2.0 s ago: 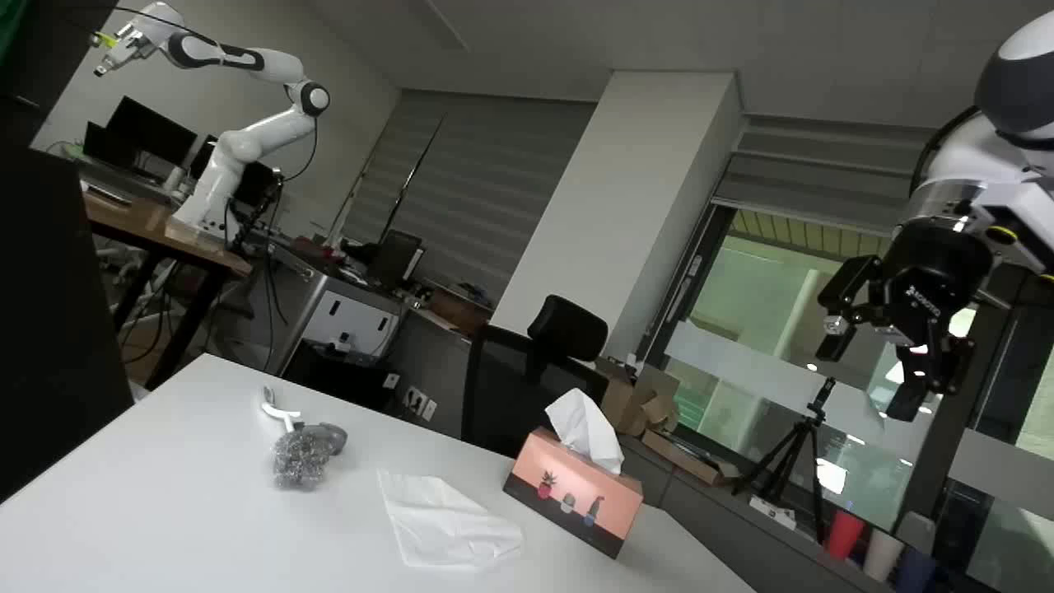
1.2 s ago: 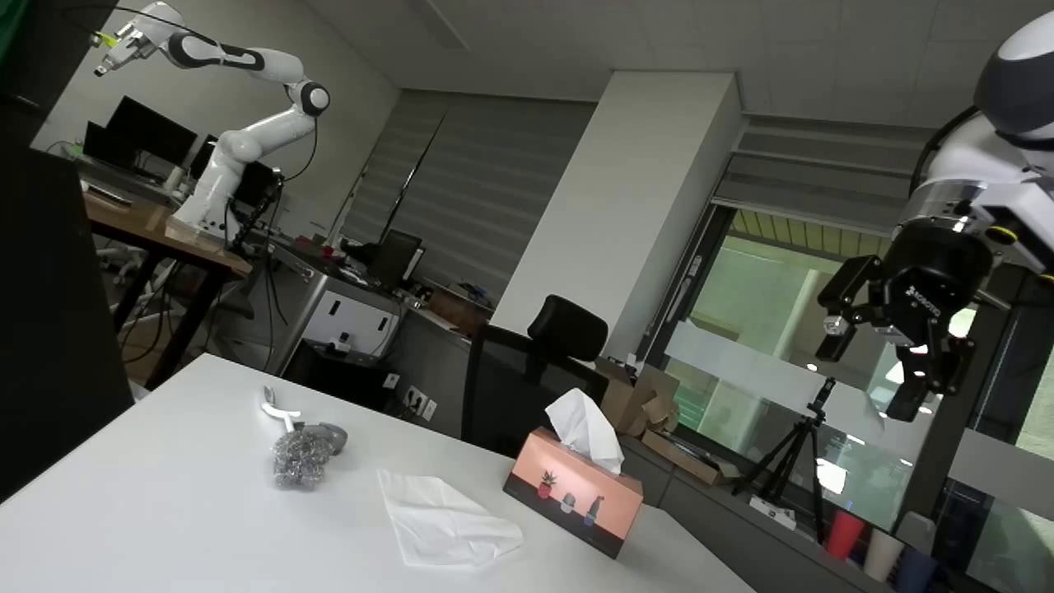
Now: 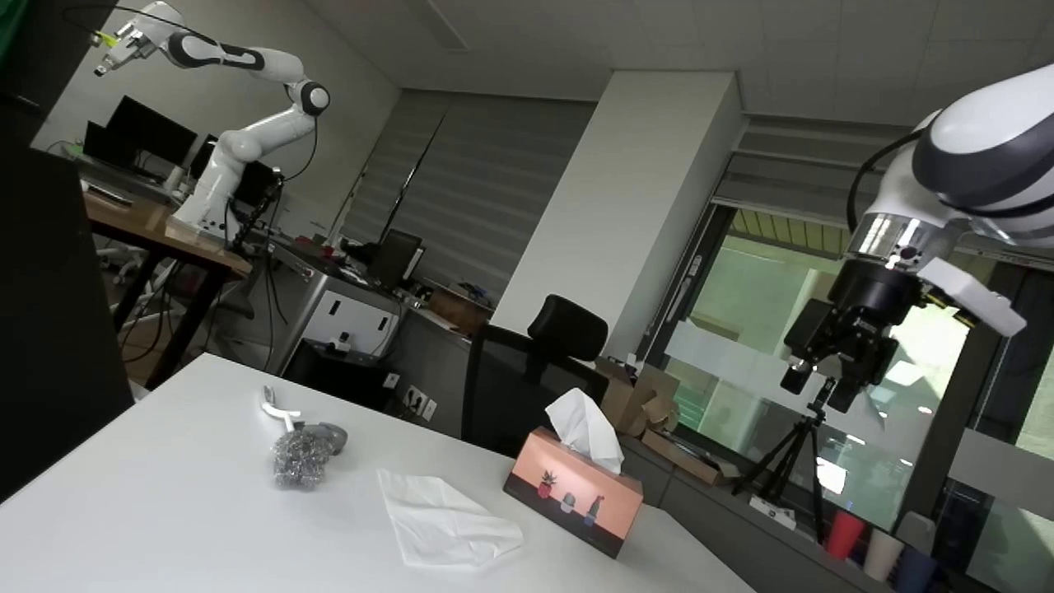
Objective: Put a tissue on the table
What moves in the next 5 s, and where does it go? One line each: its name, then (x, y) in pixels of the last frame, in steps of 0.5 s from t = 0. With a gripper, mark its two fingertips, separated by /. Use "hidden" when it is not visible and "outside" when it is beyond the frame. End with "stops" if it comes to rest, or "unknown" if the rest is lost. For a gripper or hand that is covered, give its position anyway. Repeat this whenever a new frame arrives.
gripper: (833, 406)/(791, 390) (812, 400)/(775, 394) (812, 399)/(776, 393) (810, 401)/(775, 395) (760, 403)/(729, 401) (703, 392)/(687, 406) (675, 392)/(655, 403) (672, 396)/(652, 407) (670, 396)/(650, 407) (646, 398)/(626, 409) (626, 408)/(603, 417)

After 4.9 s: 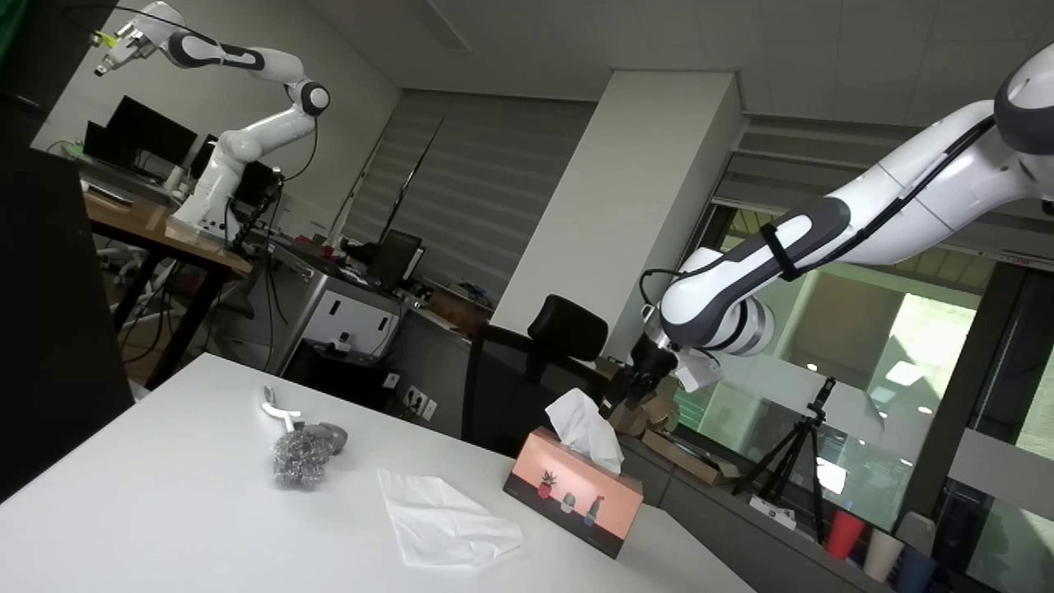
white tissue: (585, 433) (585, 433) (585, 433) (585, 433) (585, 433) (585, 433) (585, 433) (585, 433) (588, 432) (590, 424) (593, 405)
gripper: (628, 407)/(605, 416) (622, 404)/(596, 412) (617, 408)/(589, 417) (614, 414)/(583, 425) (616, 412)/(584, 425) (617, 405)/(585, 419) (618, 390)/(587, 405) (603, 414)/(588, 425) (598, 416)/(598, 416) (593, 391)/(593, 391) (593, 356)/(593, 356)

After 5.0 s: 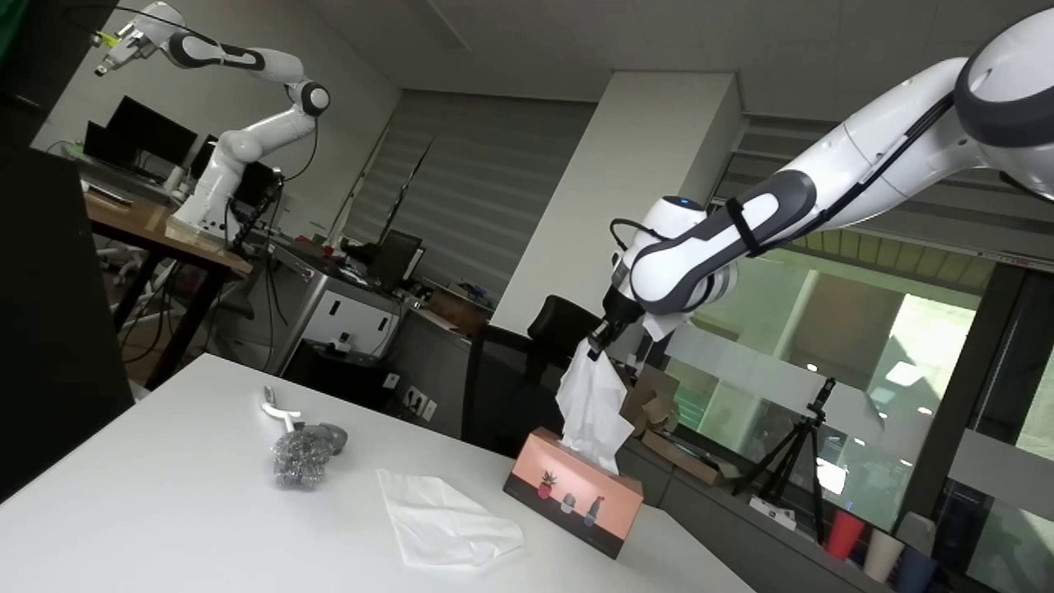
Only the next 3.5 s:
white tissue: (593, 405) (580, 414) (567, 422) (549, 446) (519, 500) (489, 534) (459, 543) (448, 563)
gripper: (593, 356)/(593, 356) (585, 344)/(585, 344) (574, 359)/(574, 359) (564, 401)/(564, 401) (541, 449)/(541, 449) (515, 477)/(515, 477) (491, 471)/(492, 481) (509, 457)/(501, 484)

